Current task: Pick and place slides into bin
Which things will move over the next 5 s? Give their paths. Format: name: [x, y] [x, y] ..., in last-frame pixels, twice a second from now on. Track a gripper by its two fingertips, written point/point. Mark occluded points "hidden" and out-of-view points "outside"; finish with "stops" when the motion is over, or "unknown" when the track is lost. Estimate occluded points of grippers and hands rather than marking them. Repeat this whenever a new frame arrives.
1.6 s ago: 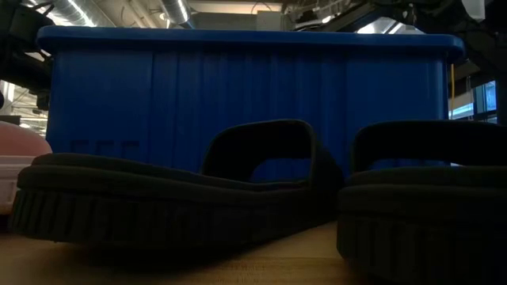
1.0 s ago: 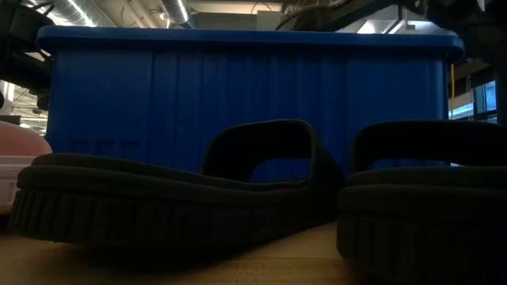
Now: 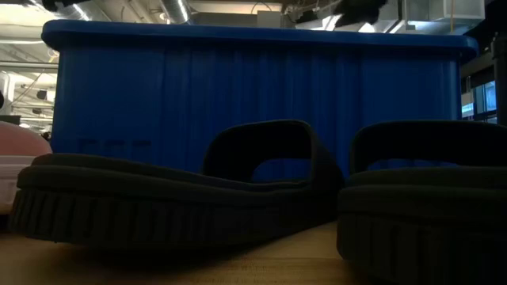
black slide sandal: [181, 190] [181, 190] [181, 190] [181, 190] [181, 190] [181, 190] [181, 190] [195, 189] [218, 188] stops
left gripper: outside outside outside outside outside [248, 61]/[274, 60] [247, 82]/[276, 78] [256, 107]/[280, 100] [274, 125]/[286, 117] [275, 131]/[284, 123] [272, 134]/[282, 127]
right gripper: [334, 13]/[337, 26] [343, 12]/[346, 26] [353, 12]/[355, 26] [362, 13]/[363, 27] [368, 22]/[370, 34] [370, 26]/[373, 36] [370, 30]/[377, 38] outside outside outside outside

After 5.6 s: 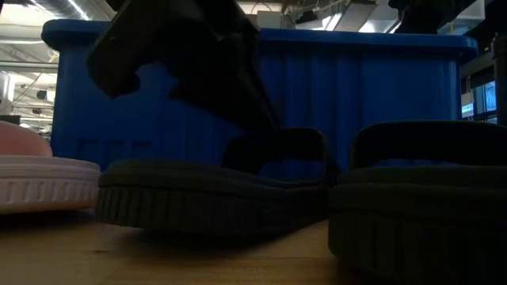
black slide sandal: [220, 188] [217, 186] [215, 184] [211, 182] [250, 71] [234, 27] [201, 6] hidden hidden hidden hidden
black slide sandal: [428, 202] [428, 202] [428, 202] [428, 202] [447, 201] [452, 201] stops
left gripper: [268, 138]/[278, 131] [259, 150]/[271, 143] [250, 163]/[263, 155] [250, 158]/[264, 151] outside outside outside [178, 59]/[194, 57] outside outside outside

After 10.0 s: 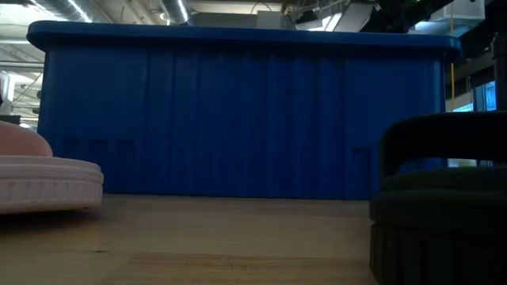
black slide sandal: [452, 201] [452, 201] [452, 201] [452, 201] [448, 202] [440, 203] [440, 201] [443, 196] hidden hidden hidden
left gripper: outside outside outside [337, 20]/[350, 17] [403, 132]/[418, 122] [425, 157]/[446, 145] [431, 158]/[449, 149] [429, 151]/[445, 142] outside outside outside

